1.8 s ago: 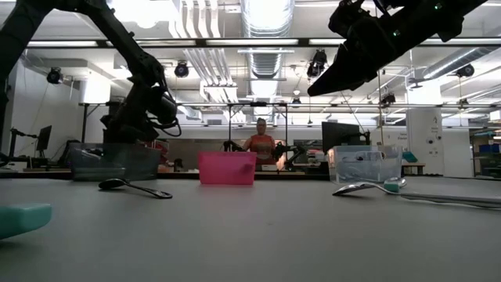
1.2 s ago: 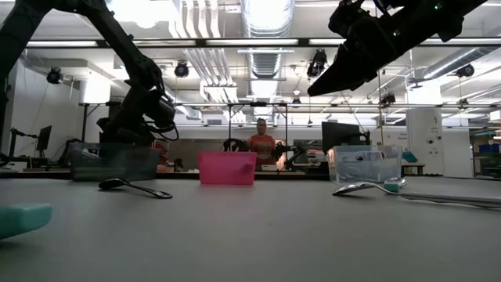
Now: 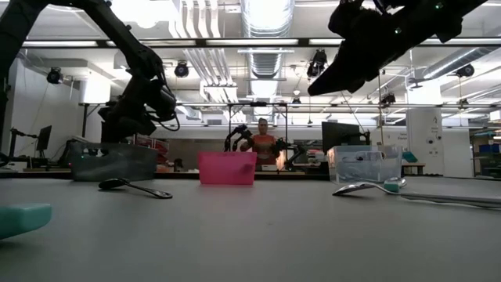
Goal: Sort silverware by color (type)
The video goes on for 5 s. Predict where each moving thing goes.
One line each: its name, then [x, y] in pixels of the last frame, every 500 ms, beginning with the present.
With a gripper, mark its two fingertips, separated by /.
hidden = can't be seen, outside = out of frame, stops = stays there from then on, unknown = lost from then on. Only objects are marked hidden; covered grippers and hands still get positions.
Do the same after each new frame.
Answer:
silver utensil: [106, 152] [105, 150] [103, 143] [100, 139] [100, 138] [101, 138] [102, 137] [102, 135] stops
robot's left gripper: [103, 151]/[103, 152] [100, 150]/[100, 151] [99, 144]/[100, 145] [95, 140]/[96, 140] [95, 139]/[96, 139] [95, 139]/[95, 139] [99, 141]/[100, 141] [98, 140]/[99, 141] [97, 132]/[97, 132] stops
robot's right gripper: [309, 92]/[308, 93] [310, 62]/[307, 66] [311, 63]/[308, 67] [312, 67]/[309, 70] [306, 68]/[304, 71] stops

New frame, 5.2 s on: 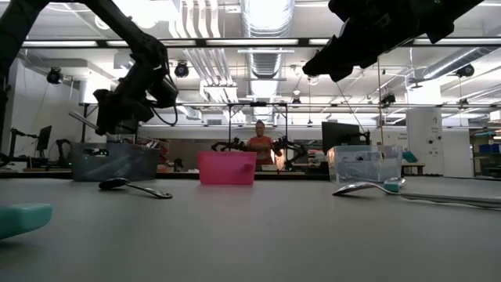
gray translucent plastic bin: [115, 162] [116, 162] [117, 162] [120, 162] [124, 162] stops
silver utensil: [103, 132] [112, 136] [120, 139] [124, 141] [127, 142] [131, 143] [131, 147] [132, 151] [132, 155] [132, 160] [132, 160]
robot's left gripper: [97, 133]/[98, 133] [98, 134]/[98, 134] [107, 137]/[108, 137] [121, 142]/[122, 143] [123, 144]/[125, 145] [123, 145]/[125, 145] [124, 145]/[126, 145] [123, 144]/[127, 146] [127, 144]/[133, 146] [150, 135]/[156, 135] [151, 144]/[158, 143]
robot's right gripper: [306, 68]/[303, 70] [306, 68]/[303, 70] [299, 54]/[297, 56] [299, 52]/[296, 54] [298, 51]/[296, 53] [298, 51]/[296, 53] [298, 51]/[296, 53] [298, 51]/[296, 53] [298, 51]/[296, 53] [298, 51]/[296, 53] [296, 57]/[295, 61]

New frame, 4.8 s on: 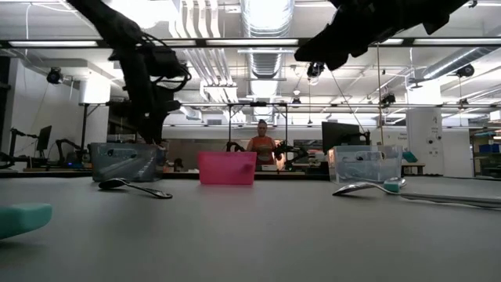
robot's right gripper: [296, 54]/[294, 57] [291, 45]/[291, 50] [277, 59]/[277, 64] [276, 69]/[276, 74] [292, 48]/[291, 52] [300, 54]/[298, 58] [288, 38]/[287, 43] [281, 31]/[280, 35] [269, 32]/[269, 36] [267, 26]/[267, 30] [267, 31]/[268, 34]

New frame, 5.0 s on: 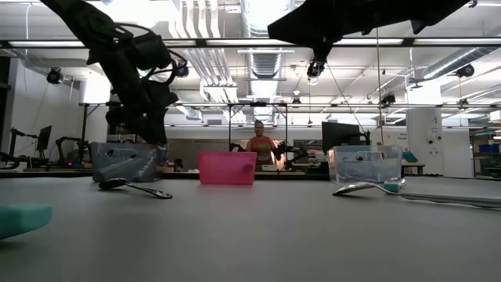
robot's left gripper: [157, 145]/[163, 143] [149, 149]/[156, 148] [149, 149]/[155, 148] [153, 138]/[160, 136] [131, 130]/[138, 130] [130, 137]/[137, 138] [134, 153]/[142, 154] [137, 152]/[147, 153] [138, 157]/[148, 159] [134, 154]/[144, 156] [133, 155]/[143, 158]
robot's right gripper: [267, 31]/[268, 34] [260, 53]/[261, 56] [259, 68]/[260, 70] [259, 68]/[260, 70] [269, 87]/[270, 88] [275, 89]/[276, 90] [278, 97]/[278, 98] stops

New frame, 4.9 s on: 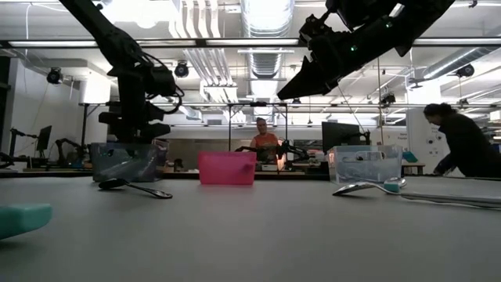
black spoon: [135, 187] [135, 187] [135, 187] [135, 187] [135, 187] [135, 187] [140, 185] [165, 159] [208, 103] [240, 76] [255, 61]
robot's left gripper: [133, 155]/[143, 158] [136, 141]/[145, 143] [159, 105]/[163, 104] [141, 87]/[127, 84] [115, 143]/[95, 148] [120, 162]/[104, 169] [121, 184]/[109, 192] [125, 179]/[124, 179] [173, 111]/[173, 111] [204, 81]/[204, 81] [221, 67]/[221, 67]
robot's right gripper: [278, 97]/[278, 98] [273, 87]/[274, 88] [267, 65]/[268, 68] [264, 27]/[266, 34] [250, 36]/[251, 42] [249, 58]/[251, 63] [250, 67]/[252, 71] [249, 72]/[250, 75] [237, 63]/[241, 69] [237, 68]/[246, 76] [240, 73]/[248, 79]

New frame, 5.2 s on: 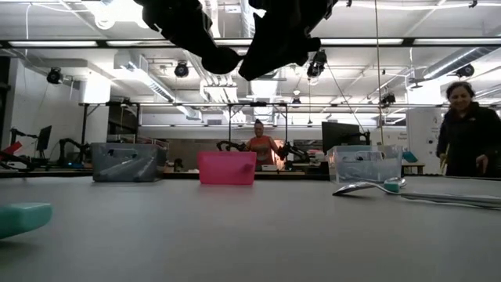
black spoon: [259, 53] [261, 56] [260, 55] [266, 48] [284, 22] [274, 24] [265, 27] [259, 24] [255, 19] [251, 13] [248, 14]
robot's left gripper: [223, 64]/[223, 64] [224, 61]/[223, 61] [224, 55]/[222, 55] [203, 11]/[202, 9] outside outside [228, 13]/[226, 3] [246, 48]/[246, 39] [252, 49]/[252, 47] [252, 38]/[252, 38] [239, 53]/[239, 53]
robot's right gripper: [242, 75]/[247, 79] [249, 81]/[249, 81] [249, 71]/[249, 71] [248, 57]/[248, 57] [257, 1]/[257, 1] outside [247, 2]/[247, 2] outside outside outside [250, 7]/[261, 18]

